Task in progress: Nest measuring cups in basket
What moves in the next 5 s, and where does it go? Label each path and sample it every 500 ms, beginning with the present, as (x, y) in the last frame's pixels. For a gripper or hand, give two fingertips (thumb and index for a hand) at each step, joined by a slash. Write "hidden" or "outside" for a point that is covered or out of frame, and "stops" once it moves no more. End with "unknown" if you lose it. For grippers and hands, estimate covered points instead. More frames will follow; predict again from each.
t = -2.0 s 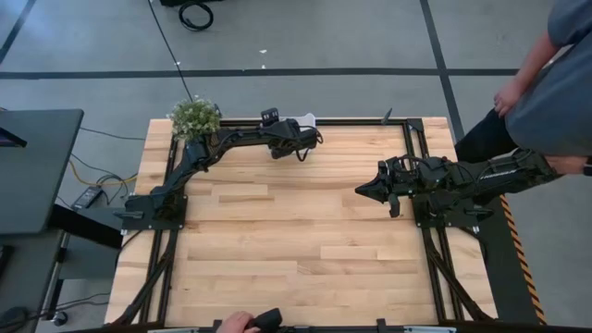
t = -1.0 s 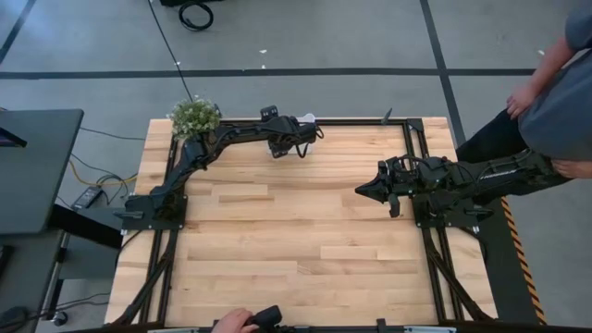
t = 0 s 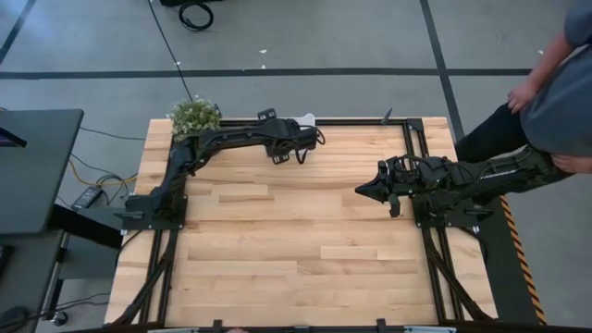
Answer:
standing person's left hand: (522, 106)/(512, 113) (501, 97)/(492, 105) (479, 93)/(472, 101) (486, 107)/(480, 114) (515, 125)/(505, 130) (514, 126)/(504, 131) (505, 124)/(496, 129) (502, 124)/(494, 130) (492, 113)/(485, 120) (479, 104)/(473, 111) (485, 110)/(478, 117)
standing person's right hand: (554, 154)/(553, 162) (534, 143)/(531, 149) (519, 128)/(513, 134) (539, 134)/(534, 139) (565, 164)/(561, 170) (565, 168)/(562, 174) (558, 165)/(555, 172) (556, 164)/(553, 171) (547, 153)/(544, 160) (528, 140)/(524, 146) (536, 142)/(532, 147)
robot's left gripper: (266, 123)/(271, 138) (266, 124)/(274, 140) (267, 122)/(275, 138) (262, 111)/(269, 120) (269, 114)/(269, 114) (269, 120)/(269, 120) (270, 126)/(270, 126) (271, 124)/(271, 124) (280, 105)/(280, 105) (267, 98)/(267, 98) (228, 93)/(228, 93)
robot's right gripper: (355, 190)/(355, 189) (355, 190)/(355, 189) (355, 189)/(355, 189) (355, 189)/(355, 188) (355, 188)/(355, 188) (355, 188)/(355, 188) (355, 188)/(355, 188) (355, 188)/(355, 188) (356, 188)/(355, 188) (357, 184)/(356, 183) (398, 181)/(398, 180)

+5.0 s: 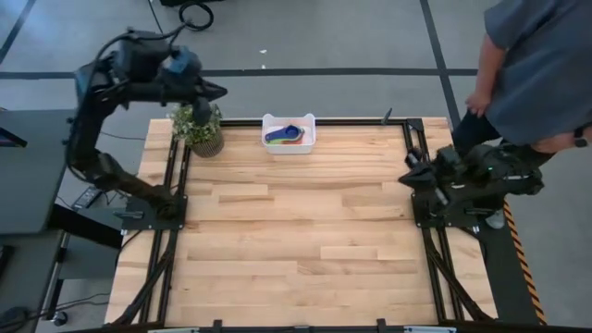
standing person's left hand: (485, 110)/(478, 117) (522, 142)/(509, 135) outside outside outside outside outside outside outside outside outside
robot's left gripper: (228, 93)/(228, 93) (199, 97)/(199, 98) (172, 108)/(172, 108) (190, 139)/(190, 139) (204, 157)/(204, 157) (222, 166)/(222, 166) (227, 170)/(227, 171) stops
robot's right gripper: (398, 181)/(398, 180) (416, 176)/(415, 176) (402, 182)/(401, 181) (387, 190)/(386, 190) (380, 195)/(380, 194) (378, 195)/(377, 194) (375, 200)/(375, 199) stops

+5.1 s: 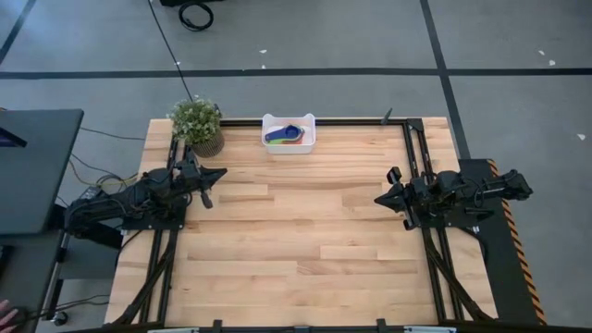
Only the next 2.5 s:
operator's hand: (15, 327)/(18, 311) (16, 327)/(20, 311) (13, 331)/(19, 320) (11, 331)/(20, 326) stops

